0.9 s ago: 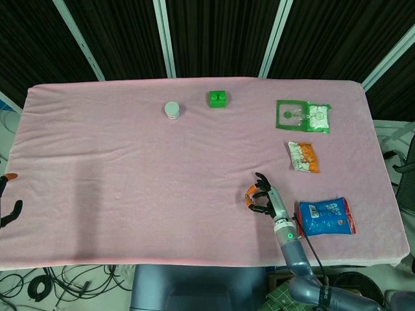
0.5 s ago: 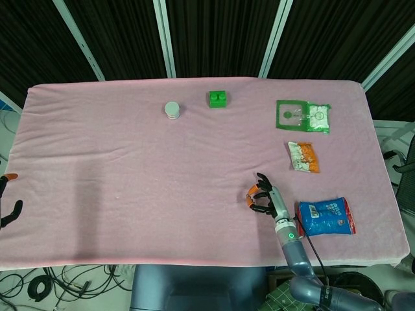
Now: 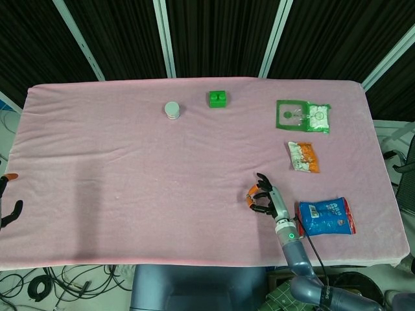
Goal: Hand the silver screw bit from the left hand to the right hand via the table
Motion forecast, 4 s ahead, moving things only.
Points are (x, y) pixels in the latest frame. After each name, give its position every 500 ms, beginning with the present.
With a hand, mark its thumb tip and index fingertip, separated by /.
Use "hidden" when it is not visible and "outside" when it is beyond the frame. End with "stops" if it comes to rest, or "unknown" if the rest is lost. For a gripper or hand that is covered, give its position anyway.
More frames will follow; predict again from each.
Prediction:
silver screw bit: (253, 201) (252, 197) (247, 194) (226, 188) (201, 184) (204, 189) (205, 193) stops
left robot hand: (20, 201)/(18, 176) (19, 201)/(17, 176) (18, 201)/(15, 175) (16, 201)/(12, 175) (12, 200)/(8, 174) (12, 200)/(8, 174) (12, 200)/(8, 174) (13, 200)/(9, 174) (17, 204)/(14, 178)
right robot hand: (248, 197)/(248, 194) (246, 192)/(246, 190) (239, 189)/(240, 187) (215, 183)/(215, 180) (189, 181)/(189, 179) (192, 188)/(192, 185) (194, 195)/(191, 182) (201, 192)/(200, 161) (264, 180)/(264, 139)

